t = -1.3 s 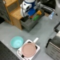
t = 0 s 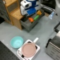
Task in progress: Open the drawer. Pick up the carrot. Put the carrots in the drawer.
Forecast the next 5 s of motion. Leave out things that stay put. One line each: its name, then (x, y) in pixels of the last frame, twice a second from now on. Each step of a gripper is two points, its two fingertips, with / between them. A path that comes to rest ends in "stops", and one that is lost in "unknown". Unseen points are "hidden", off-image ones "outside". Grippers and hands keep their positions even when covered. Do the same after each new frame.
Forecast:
gray fabric drawer: (32, 19) (32, 19) (32, 19) (32, 19) (32, 19) (32, 19) (32, 19) (32, 19) (32, 19) (32, 19) (31, 18)
green toy vegetable: (36, 18) (36, 18) (36, 18) (36, 18) (36, 18) (36, 18) (36, 18) (36, 18) (36, 18) (36, 18) (35, 17)
gripper: (27, 16)/(34, 14) (31, 18)/(39, 18) (36, 19)/(44, 21) (39, 16)/(46, 19) (40, 18)/(47, 21) (41, 19)/(48, 23) (42, 21)/(48, 24) (41, 21)/(48, 25) (41, 21)/(47, 24) (39, 20)/(45, 23) (38, 19)/(44, 22)

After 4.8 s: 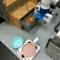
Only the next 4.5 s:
orange toy carrot: (31, 19) (30, 19) (29, 19) (28, 18) (27, 17) (26, 17) stops
gray fabric drawer: (31, 19) (30, 18) (30, 17) (28, 16) (27, 15) (26, 15) stops
green toy vegetable: (36, 17) (34, 16) (34, 16) (33, 15) (31, 15) (31, 14) stops
gripper: (39, 19)/(44, 23) (38, 18)/(43, 22) (37, 18)/(43, 22) (36, 17)/(42, 21) (35, 16)/(40, 20) (34, 15)/(40, 19) (35, 16)/(41, 20) (37, 17)/(43, 21) (39, 17)/(45, 21) (40, 14)/(47, 18)

